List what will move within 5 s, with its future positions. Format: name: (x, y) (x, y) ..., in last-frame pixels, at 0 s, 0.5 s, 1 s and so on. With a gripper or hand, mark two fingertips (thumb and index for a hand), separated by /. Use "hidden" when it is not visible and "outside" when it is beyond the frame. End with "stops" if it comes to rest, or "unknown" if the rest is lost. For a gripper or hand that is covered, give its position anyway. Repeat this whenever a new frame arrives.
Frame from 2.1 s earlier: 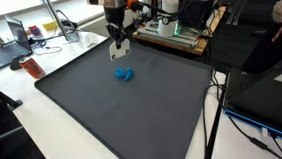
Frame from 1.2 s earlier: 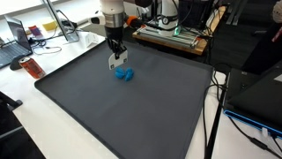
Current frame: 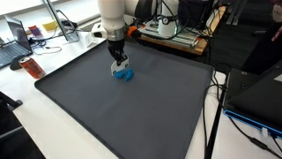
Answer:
white dough scraper: (120, 66) (120, 67) (120, 67) (120, 68) (120, 67) (121, 66) (123, 62) (126, 56) (125, 50) (121, 46) (117, 44)
gripper: (118, 64)/(119, 65) (118, 66)/(119, 66) (118, 66)/(119, 67) (118, 66)/(119, 67) (118, 66)/(118, 66) (119, 65)/(120, 65) (122, 61)/(122, 61) (125, 55)/(125, 55) (124, 48)/(124, 48) (119, 43)/(120, 43) (112, 41)/(112, 41)

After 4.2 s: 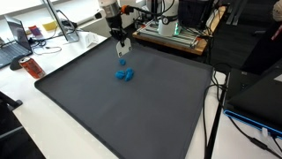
white dough scraper: (124, 47) (119, 45) (115, 43) (112, 41) (117, 38) (120, 36) (123, 34) (125, 32) (126, 34) (125, 41) (123, 46)
gripper: (122, 46)/(123, 46) (117, 42)/(117, 42) (109, 40)/(109, 41) (110, 39)/(110, 40) (116, 35)/(116, 36) (116, 37)/(117, 37) (118, 35)/(118, 36) (125, 29)/(125, 30) (128, 31)/(128, 31) (126, 41)/(126, 42) (124, 48)/(124, 48)

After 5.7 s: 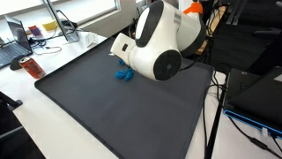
white dough scraper: (121, 53) (118, 47) (119, 50) (122, 51) (125, 52) (126, 53) (125, 53) (127, 53) (126, 53) (125, 51) (122, 49)
gripper: (121, 51)/(121, 52) (117, 45)/(118, 46) (117, 49)/(118, 50) (120, 50)/(121, 50) (123, 50)/(124, 50) (123, 51)/(124, 51) (123, 51)/(123, 51) (125, 52)/(125, 52) (123, 52)/(124, 52) (123, 50)/(124, 50) (121, 46)/(122, 45)

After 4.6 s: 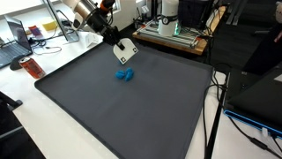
white dough scraper: (125, 51) (122, 48) (119, 46) (116, 45) (115, 49) (115, 52) (114, 56) (115, 59) (116, 60) (117, 58) (115, 55)
gripper: (123, 50)/(123, 49) (120, 45)/(121, 44) (116, 42)/(116, 42) (114, 44)/(114, 43) (113, 48)/(113, 48) (113, 52)/(113, 51) (113, 54)/(113, 54) (113, 60)/(113, 60) (114, 59)/(114, 59) (115, 58)/(115, 58) (114, 53)/(114, 53)

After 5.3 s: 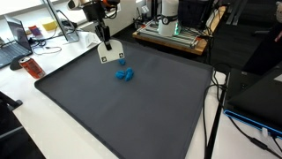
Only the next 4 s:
white dough scraper: (111, 51) (109, 48) (117, 39) (126, 30) (135, 17) (144, 2) (141, 19) (134, 56) (127, 78)
human hand: outside outside outside outside outside outside outside (225, 33)/(222, 37) (217, 43)/(215, 47)
gripper: (109, 50)/(109, 50) (107, 46)/(107, 46) (113, 37)/(114, 37) (123, 28)/(124, 28) (134, 19)/(135, 19) (146, 10)/(147, 10) (136, 7)/(137, 7) (123, 1)/outside unknown

